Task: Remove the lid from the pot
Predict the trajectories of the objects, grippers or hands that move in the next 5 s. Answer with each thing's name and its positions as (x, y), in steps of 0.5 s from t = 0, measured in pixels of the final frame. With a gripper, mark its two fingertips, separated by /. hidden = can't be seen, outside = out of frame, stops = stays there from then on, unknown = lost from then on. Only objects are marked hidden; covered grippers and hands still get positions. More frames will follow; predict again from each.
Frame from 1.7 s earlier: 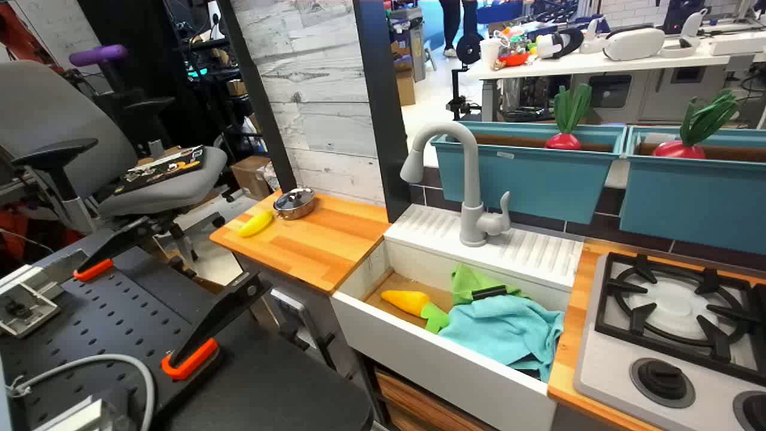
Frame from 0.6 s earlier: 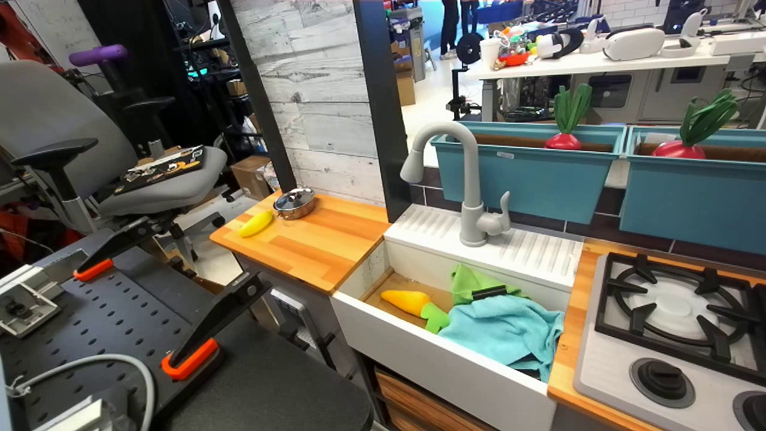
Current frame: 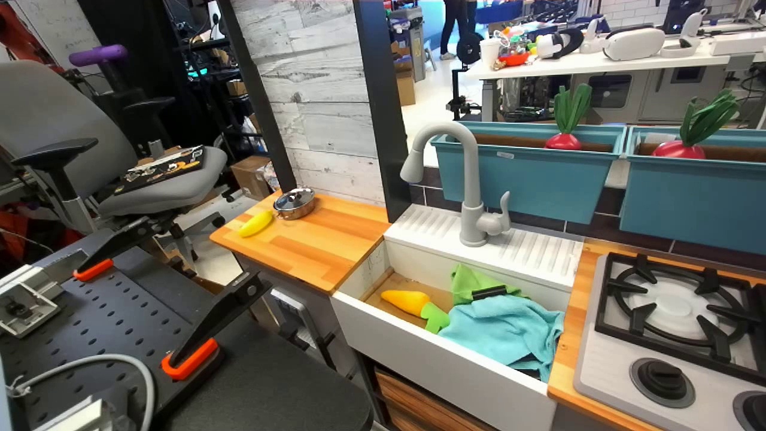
gripper: outside outside outside outside (158, 23)/(113, 32) (212, 113)/(170, 108) (251, 147)/(215, 141) (286, 166)/(254, 161) (293, 184)/(263, 183) (299, 191)/(270, 190) (308, 194)/(279, 195)

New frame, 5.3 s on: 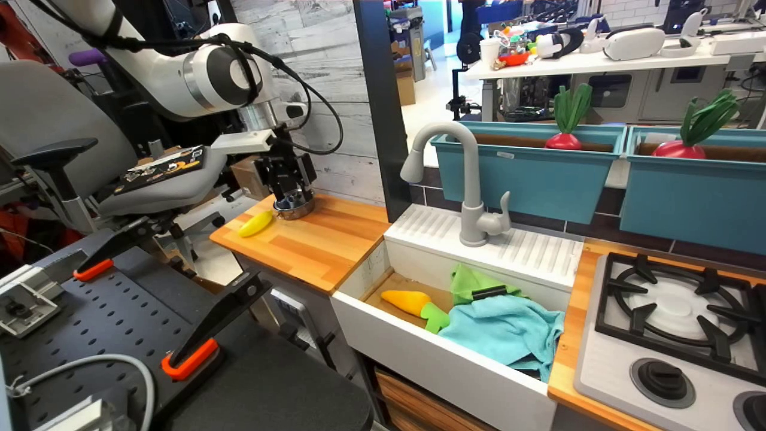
gripper: (309, 199)/(282, 199) (303, 203)/(289, 203) (295, 205)/(295, 205) (296, 195)/(280, 195) (299, 188)/(271, 188) (300, 188)/(273, 188) (296, 192)/(281, 193) (292, 194)/(288, 194) (299, 192)/(280, 192) (302, 193)/(276, 194) (298, 199)/(283, 199)

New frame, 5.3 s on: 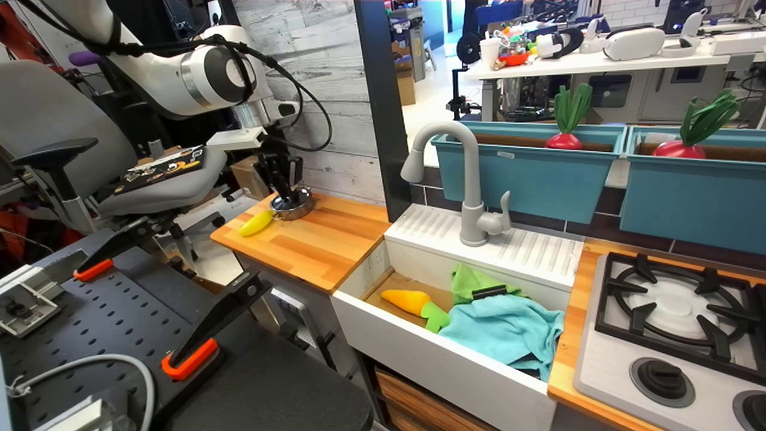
round metal pot lid: (291, 200) (288, 195) (286, 173) (301, 174) (312, 199) (323, 224) (329, 239) stops
gripper: (296, 198)/(287, 199) (291, 196)/(284, 196) (286, 166)/(279, 166) (308, 173)/(301, 173) (324, 212)/(317, 211) (335, 239)/(325, 237) (343, 235)/(316, 231) (325, 224)/(294, 220) (310, 196)/(280, 185) (310, 176)/(293, 147) (343, 151)/(332, 115)

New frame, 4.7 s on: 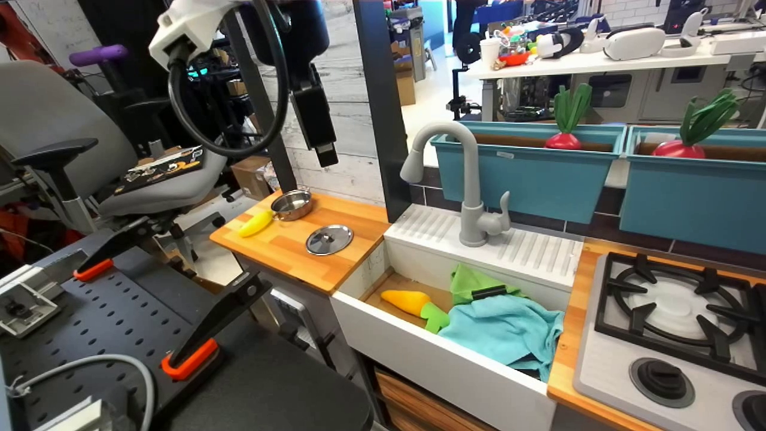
gripper: (328, 165)/(315, 130) (355, 137)/(344, 104) (392, 138)/(382, 105) (416, 145)/(405, 113) (426, 156)/(416, 127) (424, 155)/(420, 144) (422, 161)/(417, 153) (430, 172)/(420, 166) (444, 178)/(428, 173) (454, 190)/(404, 178) (395, 126)/(339, 124)

